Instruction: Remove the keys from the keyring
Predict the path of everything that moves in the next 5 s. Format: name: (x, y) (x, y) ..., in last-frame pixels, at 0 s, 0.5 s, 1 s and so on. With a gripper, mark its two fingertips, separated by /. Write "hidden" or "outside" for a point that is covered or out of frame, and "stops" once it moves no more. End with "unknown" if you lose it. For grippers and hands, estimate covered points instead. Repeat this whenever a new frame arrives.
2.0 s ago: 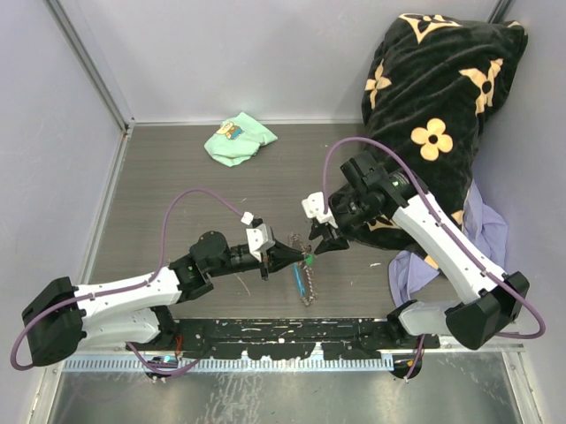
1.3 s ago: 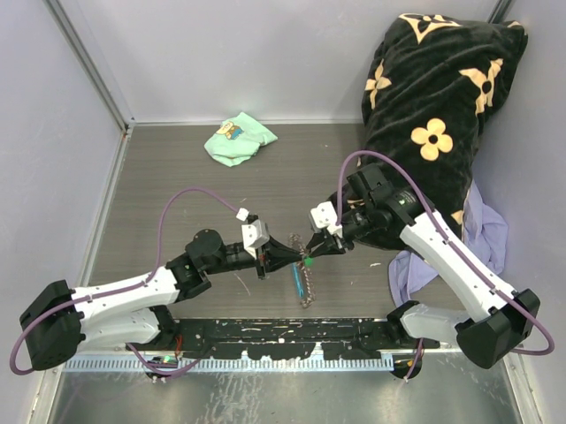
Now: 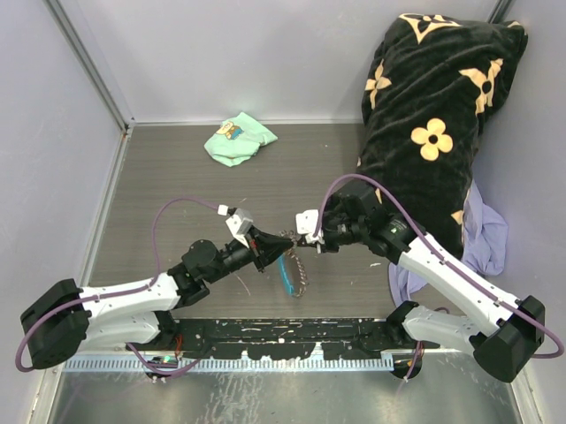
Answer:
large metal keyring with blue handle: (291, 263) (291, 260) (295, 251) (295, 248) (297, 250) (298, 253) (299, 256) (299, 257) stops
robot's left gripper: (291, 240)/(292, 240) (294, 240)/(294, 241) (272, 228)/(281, 243) (269, 228)/(274, 229) (271, 235)/(280, 246) (287, 240)/(292, 252) (296, 239)/(297, 246) (296, 241)/(297, 246) (296, 243)/(296, 244) (289, 241)/(290, 242) (285, 238)/(285, 239)

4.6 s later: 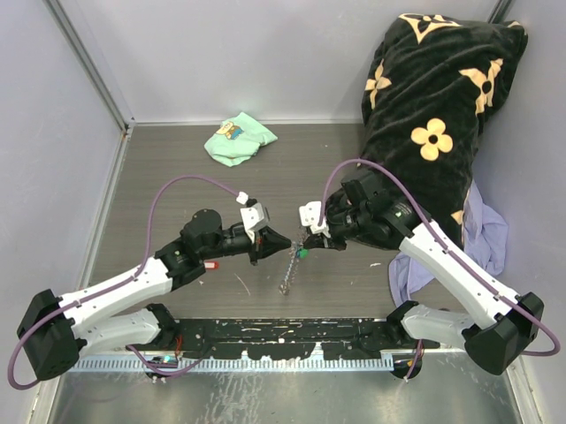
robot's left gripper: (290, 241)/(290, 242) (279, 235)/(280, 235) (276, 237)/(280, 246) (288, 247)/(290, 263) (295, 251)/(297, 262) (299, 256)/(299, 263) (296, 258)/(296, 261) (295, 260)/(295, 261) (287, 254)/(287, 255) stops

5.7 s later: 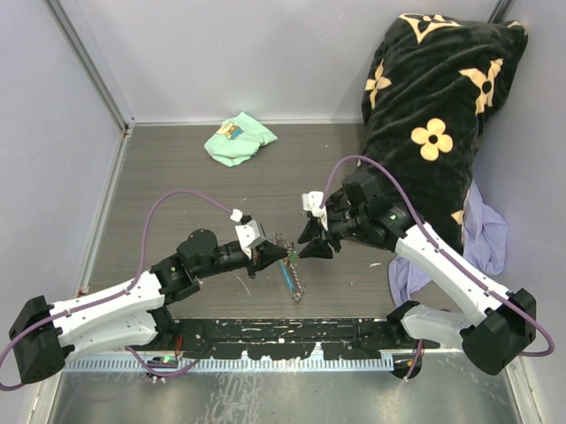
large metal keyring with blue handle: (287, 267) (289, 267) (290, 268) (291, 268) (292, 271) (296, 277) (301, 285) (305, 286) (306, 281) (308, 279) (315, 281)
robot's left gripper: (287, 252)/(288, 253) (288, 252)/(288, 253) (288, 252)/(289, 253) (290, 253)/(290, 254) (290, 254)/(291, 255) (291, 255)/(291, 256) (267, 254)/(271, 267) (277, 273)/(280, 288) (290, 276)/(297, 296) (299, 265)/(308, 283) (310, 267)/(315, 277)
robot's right gripper: (299, 254)/(298, 242) (300, 256)/(300, 254) (297, 258)/(295, 252) (295, 259)/(294, 251) (294, 259)/(293, 255) (292, 259)/(292, 259) (302, 273)/(302, 273) (306, 274)/(306, 274) (308, 265)/(308, 265) (310, 268)/(310, 268) (313, 270)/(313, 270)

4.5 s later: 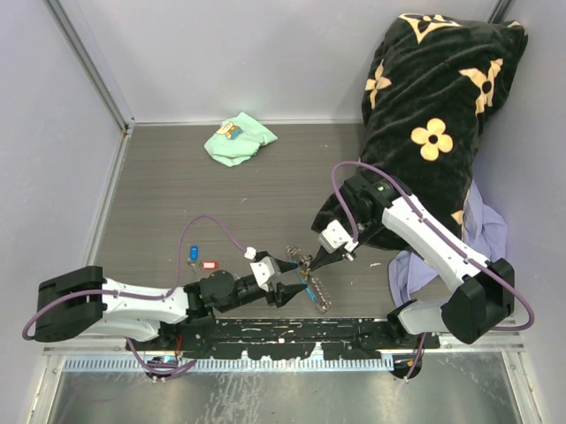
large metal keyring with blue handle: (308, 279) (315, 281) (314, 281) (307, 278) (305, 279) (298, 279) (289, 281) (285, 283) (282, 289) (280, 295) (277, 301)
key with green tag: hidden hidden hidden hidden hidden (298, 267) (286, 273) hidden hidden hidden hidden
robot's left gripper: (298, 266)/(307, 284) (308, 266)/(314, 278) (311, 272)/(311, 273) (298, 271)/(298, 272) (296, 271)/(296, 273) (293, 269)/(293, 271) (281, 273)/(281, 275) (279, 270)/(280, 271) (282, 276)/(282, 277) (284, 277)/(284, 279) (281, 283)/(281, 284)
robot's right gripper: (310, 268)/(310, 268) (313, 269)/(313, 269) (315, 270)/(315, 269) (309, 265)/(309, 265) (307, 265)/(307, 265) (305, 264)/(304, 261) (306, 265)/(302, 258) (295, 273)/(294, 272) (291, 279)/(286, 270) (293, 287)/(286, 278) (294, 281)/(290, 274)

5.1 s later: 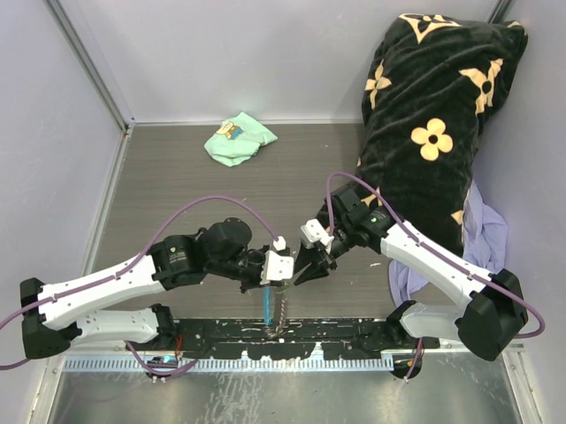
large metal keyring with blue handle: (277, 302) (280, 299) (284, 301) (284, 301) (284, 296) (283, 288) (283, 289) (280, 287) (274, 282) (277, 279) (280, 283)
key with green tag: hidden hidden hidden (292, 288) (290, 288) hidden hidden hidden (283, 279) (286, 273) (286, 271)
robot's left gripper: (282, 282)/(282, 283) (284, 281)/(284, 283) (285, 281)/(285, 283) (284, 282)/(284, 284) (283, 283)/(282, 284) (280, 275)/(279, 277) (273, 276)/(273, 278) (270, 273)/(270, 274) (275, 267)/(275, 269) stops
robot's right gripper: (294, 283)/(289, 276) (294, 287)/(289, 279) (291, 284)/(290, 281) (291, 283)/(290, 282) (286, 275)/(285, 275) (281, 261)/(280, 254) (283, 263)/(280, 251) (288, 272)/(288, 272) (290, 286)/(288, 281) (287, 277)/(284, 270) (285, 270)/(284, 266)

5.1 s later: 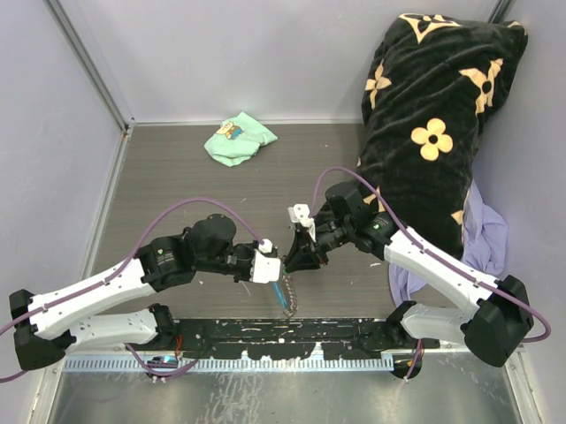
robot's right gripper: (286, 268)/(284, 263) (292, 270)/(288, 261) (291, 281)/(290, 279) (287, 275)/(285, 271) (285, 273)/(283, 267) (285, 272)/(283, 265) (285, 272)/(282, 264) (283, 269)/(283, 269) (282, 269)/(282, 269) (281, 270)/(281, 270) (285, 270)/(285, 270)

